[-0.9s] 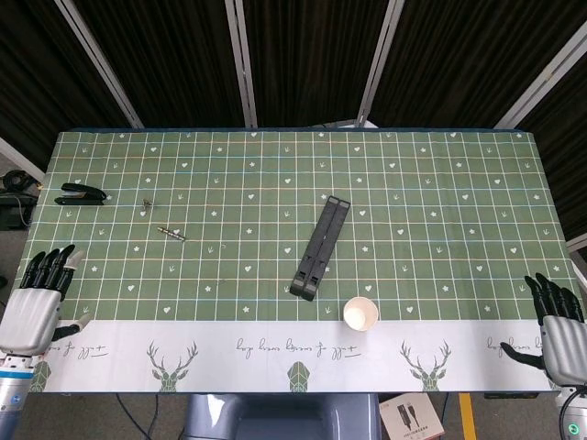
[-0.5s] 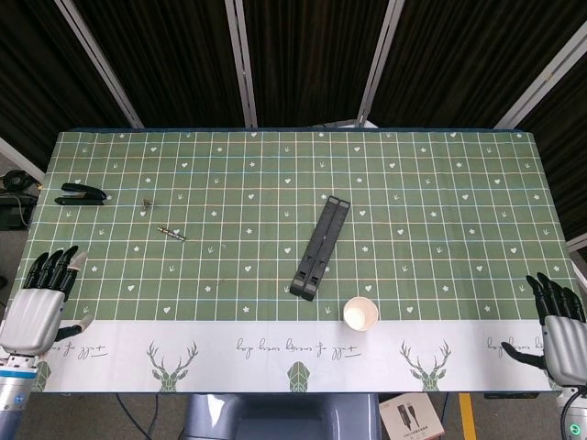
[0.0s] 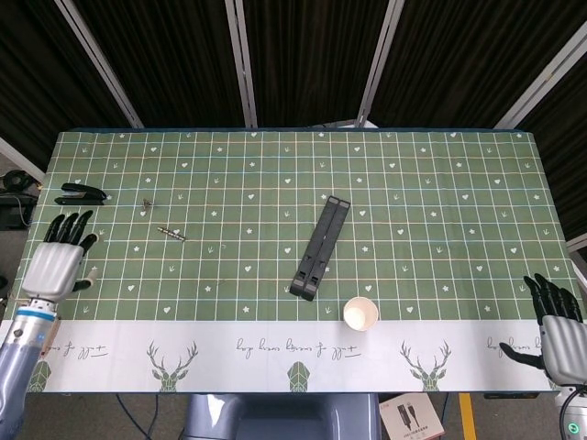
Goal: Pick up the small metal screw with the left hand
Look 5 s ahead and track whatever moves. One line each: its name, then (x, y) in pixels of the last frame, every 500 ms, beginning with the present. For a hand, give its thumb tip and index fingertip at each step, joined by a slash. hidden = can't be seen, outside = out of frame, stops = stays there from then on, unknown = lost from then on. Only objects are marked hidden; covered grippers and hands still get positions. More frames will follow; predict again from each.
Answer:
small metal screw: (172, 234) (172, 234) (172, 234) (172, 234) (172, 234) (175, 235) (183, 226) (193, 221) (205, 232) (210, 250) (209, 262)
left hand: (95, 269)/(94, 236) (113, 239)/(118, 206) (142, 235)/(149, 206) (155, 234)/(162, 209) (158, 234)/(165, 215) (161, 233)/(166, 220) (170, 223)/(176, 208) (181, 218)/(189, 201) (195, 230)/(206, 217) (203, 248)/(217, 240) (203, 261)/(217, 255)
right hand: (500, 344)/(525, 276) (504, 345)/(530, 278) (507, 345)/(535, 278) stops

